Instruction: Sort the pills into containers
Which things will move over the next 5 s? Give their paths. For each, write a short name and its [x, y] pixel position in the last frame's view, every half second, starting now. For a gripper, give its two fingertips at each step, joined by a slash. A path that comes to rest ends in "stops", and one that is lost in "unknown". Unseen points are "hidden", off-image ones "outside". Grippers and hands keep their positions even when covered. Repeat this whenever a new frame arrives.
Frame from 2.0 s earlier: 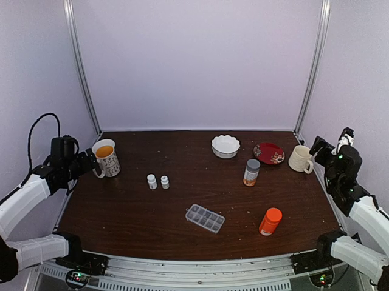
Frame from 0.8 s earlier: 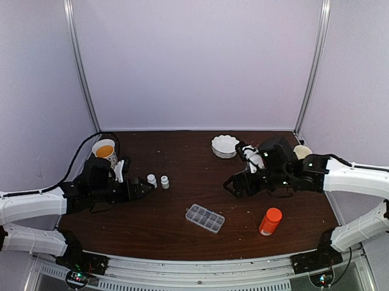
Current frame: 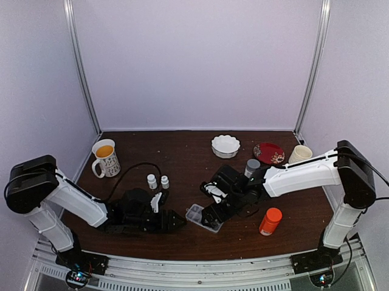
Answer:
robot's left gripper: [176, 225]/[186, 222] [188, 217]/[195, 213] [186, 203]/[194, 202] [187, 221]/[196, 220] [194, 216]/[203, 216] [191, 206]/[201, 206] [190, 220]/[198, 220] [196, 220]/[202, 219] [198, 215]/[198, 215] [193, 217]/[193, 217] [193, 215]/[201, 213]
robot's right gripper: [203, 223]/[220, 213] [200, 227]/[213, 221] [212, 212]/[221, 210] [206, 221]/[215, 219] [205, 220]/[214, 218] [208, 211]/[219, 209] [213, 214]/[223, 212] [211, 216]/[221, 216] [212, 218]/[222, 218] [208, 215]/[217, 217] [214, 213]/[223, 215]

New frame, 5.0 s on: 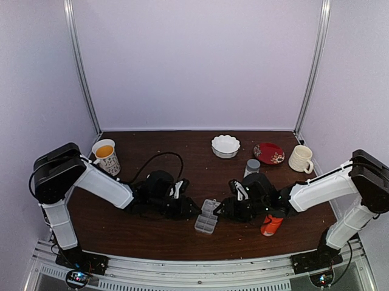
clear plastic pill organizer: [208, 216] [207, 216] [206, 216] [204, 216] [202, 215] [202, 214] [202, 214] [202, 213] [202, 211] [204, 197] [204, 187]
robot's left gripper: [194, 215]/[201, 213] [199, 213]/[202, 212] [199, 212]/[200, 212] [196, 212]/[197, 211] [194, 212]/[194, 211] [193, 211]/[194, 210] [193, 211]/[194, 210] [193, 210]/[194, 209] [191, 213]/[193, 210] [187, 209]/[192, 199] [192, 189]/[194, 182]
robot's right gripper: [214, 213]/[223, 215] [209, 211]/[218, 214] [211, 212]/[221, 215] [210, 214]/[219, 217] [206, 214]/[216, 218] [203, 213]/[213, 218] [203, 210]/[213, 216] [206, 210]/[210, 213] [208, 209]/[211, 211] [211, 195]/[214, 197] [212, 184]/[214, 186]

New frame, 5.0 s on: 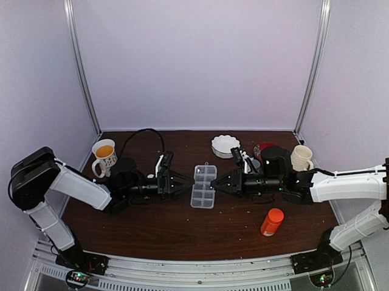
clear plastic pill organizer: [204, 187] [203, 184] [202, 181] [202, 181] [199, 179] [201, 169] [203, 166] [206, 169] [207, 167] [208, 165] [210, 164]
robot's left gripper: [192, 189]/[194, 182] [199, 190]/[200, 188] [198, 188]/[199, 187] [198, 188]/[199, 187] [195, 188]/[196, 186] [199, 175]/[198, 173] [200, 173]/[199, 172] [201, 176]/[202, 176] [200, 176]/[203, 176] [199, 174]/[202, 173] [205, 172]/[206, 172]
robot's right gripper: [212, 184]/[214, 186] [210, 179]/[212, 180] [209, 178]/[212, 181] [213, 180]/[215, 182] [215, 175]/[219, 180] [210, 169]/[214, 172] [212, 165]/[213, 167] [216, 171]/[218, 171] [217, 171]/[222, 173] [221, 169]/[229, 171] [221, 165]/[223, 167]

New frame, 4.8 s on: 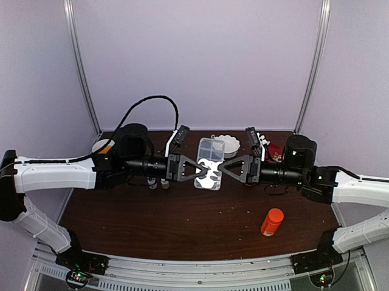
clear plastic pill organizer: [210, 164] [210, 164] [210, 168] [210, 170] [212, 168] [214, 167] [216, 176] [220, 196] [224, 212] stops
robot's left gripper: [204, 172]/[206, 171] [205, 172]/[206, 172] [204, 173]/[206, 173] [204, 177]/[206, 176] [208, 173]/[208, 171] [210, 176]/[210, 175] [201, 182]/[208, 181] [189, 189]/[204, 192] [195, 208]/[211, 210] [200, 210]/[215, 211] [206, 208]/[220, 209]
robot's right gripper: [220, 167]/[224, 169] [223, 166]/[224, 167] [225, 166]/[226, 167] [226, 167]/[228, 168] [227, 163]/[230, 165] [222, 161]/[224, 164] [221, 167]/[223, 168] [219, 190]/[224, 190] [221, 206]/[229, 204] [217, 204]/[228, 203] [226, 201]/[238, 200]

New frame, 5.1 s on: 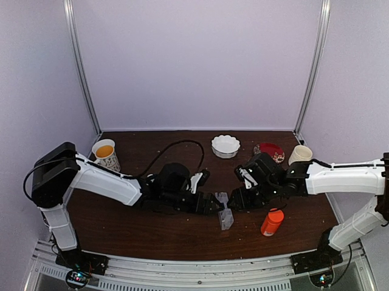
robot's left gripper: [209, 208]/[223, 209] [210, 213]/[223, 214] [207, 215]/[218, 217] [206, 219]/[214, 220] [204, 218]/[212, 219] [201, 215]/[210, 217] [199, 211]/[208, 214] [195, 209]/[205, 214] [198, 208]/[208, 212] [194, 208]/[204, 212] [189, 195]/[204, 200]
robot's right gripper: [228, 205]/[240, 204] [226, 212]/[237, 211] [228, 214]/[238, 212] [234, 214]/[244, 212] [238, 215]/[248, 212] [238, 217]/[247, 214] [237, 218]/[246, 214] [235, 218]/[244, 214] [231, 219]/[239, 216] [232, 214]/[241, 210] [240, 199]/[257, 194]

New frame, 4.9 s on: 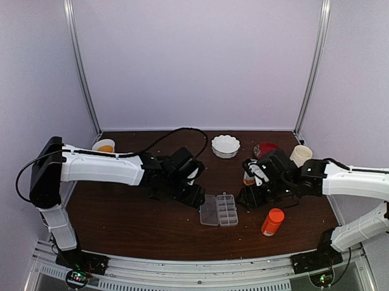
clear plastic pill organizer: [218, 210] [218, 210] [218, 210] [218, 210] [218, 210] [218, 210] [218, 210] [216, 212] [210, 210] [204, 201] [200, 190]
orange pill bottle: [273, 222] [273, 222] [273, 222] [273, 222] [272, 222] [270, 218] [264, 214] [260, 214] [258, 214] [250, 212] [236, 211]
robot's left gripper: [189, 197]/[204, 202] [194, 190]/[209, 196] [184, 175]/[205, 184] [178, 168]/[200, 176] [173, 169]/[194, 178] [178, 185]/[197, 188] [193, 196]/[206, 198] [195, 201]/[202, 201] [197, 199]/[198, 199] [183, 178]/[184, 178] [183, 168]/[191, 167]
robot's right gripper: [237, 201]/[252, 196] [263, 202]/[284, 196] [265, 214]/[284, 208] [265, 218]/[283, 212] [266, 223]/[280, 216] [266, 217]/[279, 212] [260, 216]/[272, 210] [254, 213]/[267, 208] [254, 213]/[266, 207] [251, 213]/[263, 207] [229, 209]/[242, 201]

